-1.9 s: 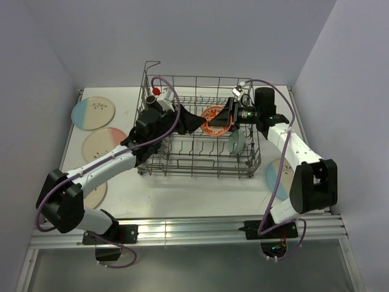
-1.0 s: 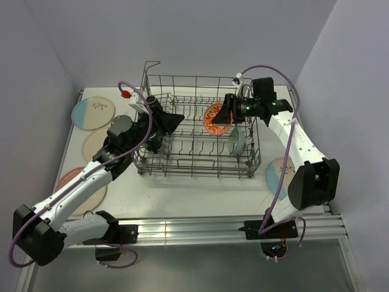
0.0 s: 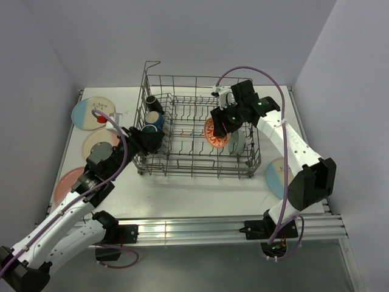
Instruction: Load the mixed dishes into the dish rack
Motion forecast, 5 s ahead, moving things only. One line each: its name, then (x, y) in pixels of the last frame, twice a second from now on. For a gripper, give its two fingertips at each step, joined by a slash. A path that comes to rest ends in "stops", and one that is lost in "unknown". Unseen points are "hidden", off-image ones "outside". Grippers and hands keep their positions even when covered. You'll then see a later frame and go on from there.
orange patterned bowl: (217, 132) (221, 129) (224, 127) (222, 131) (220, 134) (221, 133) (222, 133) (221, 134) (220, 136) (218, 141) (218, 141)
robot's left gripper: (157, 132)/(163, 132) (153, 135)/(160, 135) (151, 138)/(158, 137) (150, 138)/(157, 137) (147, 141)/(154, 139) (147, 142)/(154, 140) (146, 142)/(153, 140) (144, 142)/(150, 140) (143, 142)/(150, 141) (144, 142)/(151, 140) (139, 138)/(151, 133)
robot's right gripper: (215, 135)/(223, 129) (220, 132)/(230, 128) (223, 129)/(234, 127) (221, 134)/(232, 131) (219, 136)/(230, 133) (221, 134)/(233, 131) (222, 134)/(234, 132) (219, 135)/(231, 133) (214, 140)/(229, 137) (210, 144)/(229, 138) (203, 117)/(221, 106)

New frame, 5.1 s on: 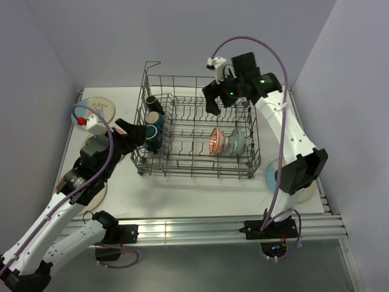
pink and cream plate: (105, 147) (105, 147) (105, 147) (105, 147) (106, 146) (106, 143) (106, 139) (109, 142) (110, 143) (110, 145) (111, 147)
robot's left gripper: (131, 134)/(145, 126) (94, 129)/(105, 113) (84, 149)/(90, 138) (79, 158)/(85, 150) (83, 159)/(86, 156) (88, 156)/(88, 156) (87, 148)/(87, 148) (91, 152)/(91, 152) (92, 157)/(92, 157) stops
robot's right gripper: (206, 111)/(221, 98) (208, 120)/(214, 107) (210, 124)/(214, 110) (206, 122)/(210, 109) (203, 118)/(206, 106) (195, 115)/(197, 102) (168, 126)/(166, 110) (131, 152)/(122, 128) (114, 177)/(105, 156) (117, 176)/(114, 157) (113, 178)/(110, 160)

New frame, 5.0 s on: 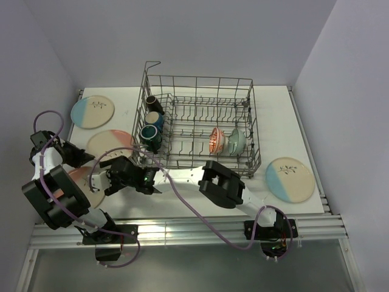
pink and cream plate: (111, 147) (112, 147) (114, 148) (113, 148) (113, 147) (113, 146) (111, 145) (105, 145) (99, 141) (96, 138) (94, 133)
robot's left gripper: (93, 157)/(93, 157) (94, 157)/(94, 157) (96, 159)/(96, 159) (95, 158)/(95, 158) (96, 163)/(100, 155) (100, 158)/(102, 150) (102, 149)/(103, 147) (92, 149)/(92, 147) (86, 143)/(87, 141) (85, 143)/(85, 141) (81, 140)/(81, 137)
robot's right gripper: (113, 178)/(110, 160) (115, 174)/(113, 160) (114, 166)/(113, 157) (114, 160)/(114, 156) (113, 158)/(113, 155) (112, 158)/(113, 155) (112, 157)/(113, 154) (113, 172)/(116, 155) (124, 194)/(124, 172) (108, 198)/(103, 174) (115, 199)/(104, 177)

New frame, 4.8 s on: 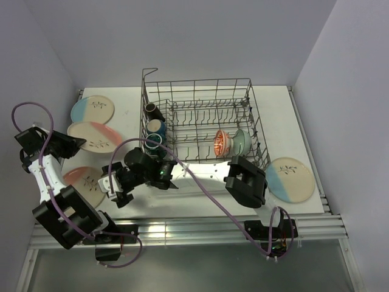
pink and cream plate: (95, 137) (91, 125) (101, 112) (132, 99) (163, 86) (179, 86) (188, 91) (200, 92) (220, 90) (237, 86) (242, 86)
robot's left gripper: (83, 142)/(84, 140) (80, 134)/(80, 132) (74, 106)/(75, 104) (102, 74)/(103, 72) (152, 84)/(152, 83) (161, 90)/(161, 89) (160, 90)/(162, 86) (126, 86)/(134, 81) (114, 113)/(123, 107) (110, 120)/(121, 114) (110, 126)/(120, 119)
robot's right gripper: (111, 200)/(102, 177) (116, 180)/(105, 156) (151, 121)/(153, 99) (178, 88)/(186, 82) (189, 81)/(196, 83) (190, 89)/(190, 90) (195, 89)/(195, 90) (207, 82)/(208, 83) (225, 82)/(228, 82) (241, 78)/(244, 78) (245, 77)/(248, 77)

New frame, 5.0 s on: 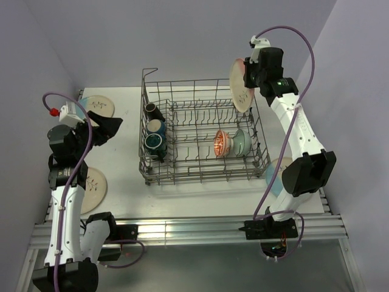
pink and cream plate: (242, 86) (241, 95) (235, 102) stops
blue and cream plate: (92, 112) (92, 112) (92, 112) (92, 112) (92, 112) (92, 112) (94, 110) (96, 108) (108, 129) (113, 142) (112, 148)
robot's left gripper: (110, 126)/(120, 119) (109, 127)/(120, 120) (109, 127)/(119, 120) (106, 131)/(117, 122) (94, 144)/(99, 128) (90, 139)/(91, 125) (90, 127)/(91, 117) (96, 125)/(97, 125) (103, 145)/(103, 144) (104, 160)/(104, 159) (97, 166)/(97, 166)
robot's right gripper: (245, 78)/(248, 77) (242, 88)/(245, 87) (235, 93)/(238, 93) (229, 91)/(247, 88) (220, 95)/(235, 83) (209, 118)/(214, 104) (209, 121)/(214, 107) (209, 121)/(214, 108) (209, 122)/(213, 107) (191, 145)/(188, 126) (151, 164)/(142, 141)

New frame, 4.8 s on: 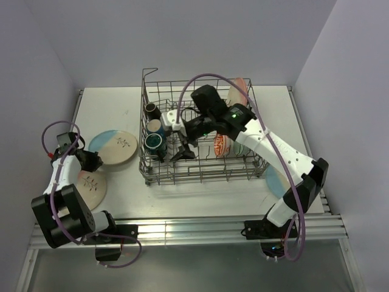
blue and cream plate: (113, 147) (109, 150) (106, 151) (106, 151) (106, 150) (107, 151) (108, 151) (111, 151) stops
robot's left gripper: (100, 163)/(101, 163) (94, 169)/(94, 168) (92, 166)/(92, 166) (93, 166)/(93, 166) (93, 166)/(93, 165) (93, 163)/(94, 163) (97, 166)/(97, 165) (98, 165)/(98, 164) (98, 164)/(98, 163) (99, 172)/(101, 161) (98, 167)/(99, 155)
robot's right gripper: (170, 160)/(163, 138) (119, 179)/(109, 157) (116, 175)/(110, 155) (114, 178)/(109, 160) (112, 175)/(107, 158) (111, 176)/(107, 160) (108, 172)/(104, 157) (106, 166)/(104, 160) stops

